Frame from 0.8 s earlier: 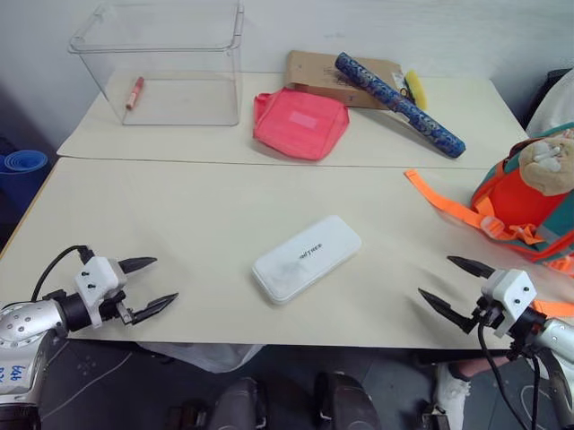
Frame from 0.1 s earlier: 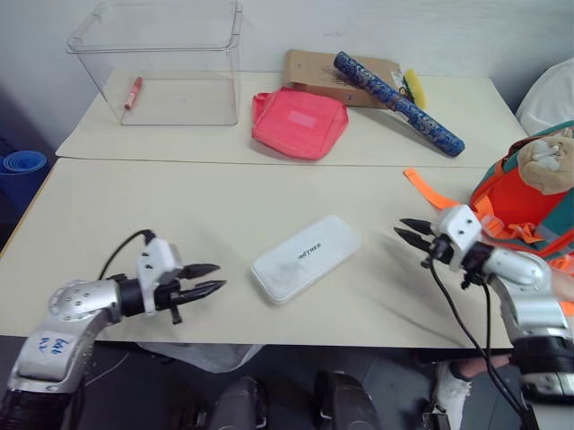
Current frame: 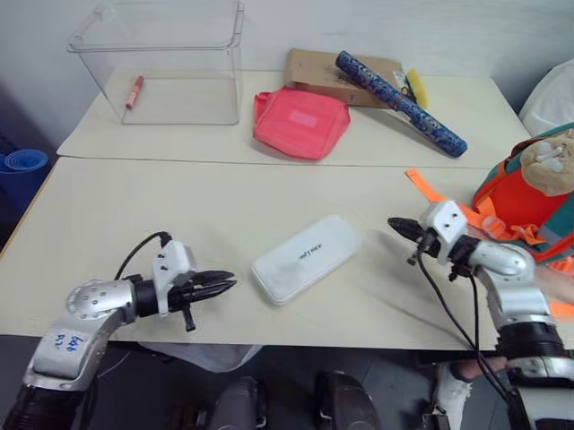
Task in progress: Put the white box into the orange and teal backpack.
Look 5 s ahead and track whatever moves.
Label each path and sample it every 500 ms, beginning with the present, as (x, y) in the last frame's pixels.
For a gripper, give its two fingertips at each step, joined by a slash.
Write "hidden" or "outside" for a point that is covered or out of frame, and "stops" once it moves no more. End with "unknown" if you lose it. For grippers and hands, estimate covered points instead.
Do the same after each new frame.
white box: (307, 259) (309, 268) (312, 271) (314, 274) (321, 276) (319, 276) (311, 275) (302, 260) (300, 248) (305, 262) (303, 264)
orange and teal backpack: (536, 202) (539, 205) (542, 207) (545, 208) (545, 209) (545, 209) (547, 211) (549, 213) (548, 212) (545, 208) (538, 199)
tan plush keychain: (549, 165) (552, 167) (556, 169) (560, 171) (561, 171) (561, 171) (563, 174) (565, 176) (564, 175) (558, 170) (538, 151)
left gripper: (234, 274)/(237, 281) (262, 268)/(264, 272) (263, 269)/(264, 273) (257, 273)/(257, 276) (239, 273)/(237, 276) (255, 267)/(248, 273) (286, 261)/(278, 271) (287, 253)/(282, 262) (280, 251)/(277, 253) (282, 267)/(279, 262) (280, 271)/(277, 262)
right gripper: (388, 219)/(388, 222) (366, 246)/(366, 251) (366, 260)/(366, 265) (371, 271)/(371, 276) (395, 289)/(395, 293) (387, 281)/(387, 284) (367, 270)/(367, 274) (397, 277)/(389, 285) (480, 279)/(454, 292) (508, 239)/(492, 245) (508, 208)/(498, 211)

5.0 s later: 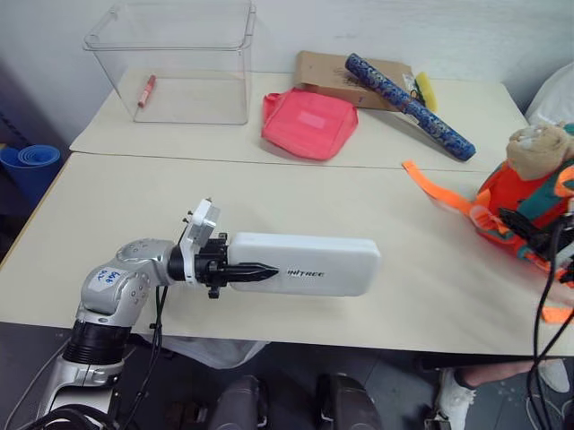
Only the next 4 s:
white box: (303, 264) (249, 246) (247, 192) (306, 194) hidden hidden hidden hidden hidden
orange and teal backpack: (538, 199) (463, 211) (443, 233) (444, 240) (440, 236) (434, 231) (429, 225) (428, 221) (424, 218)
tan plush keychain: (538, 151) (392, 169) (383, 215) (392, 236) (387, 236) (379, 233) (372, 227) (374, 221) (326, 195)
left gripper: (280, 271)/(277, 262) (233, 251)/(231, 244) (227, 205)/(224, 199) (276, 207)/(273, 196) (294, 199)/(292, 204) (301, 186)/(301, 211) (322, 184)/(323, 228) (352, 197)/(355, 234) (316, 184)/(318, 202)
right gripper: (508, 208)/(498, 211) (384, 238)/(374, 244) (403, 282)/(395, 289) (411, 291)/(403, 298) (403, 285)/(396, 291) (394, 276)/(387, 282) (386, 269)/(379, 274) stops

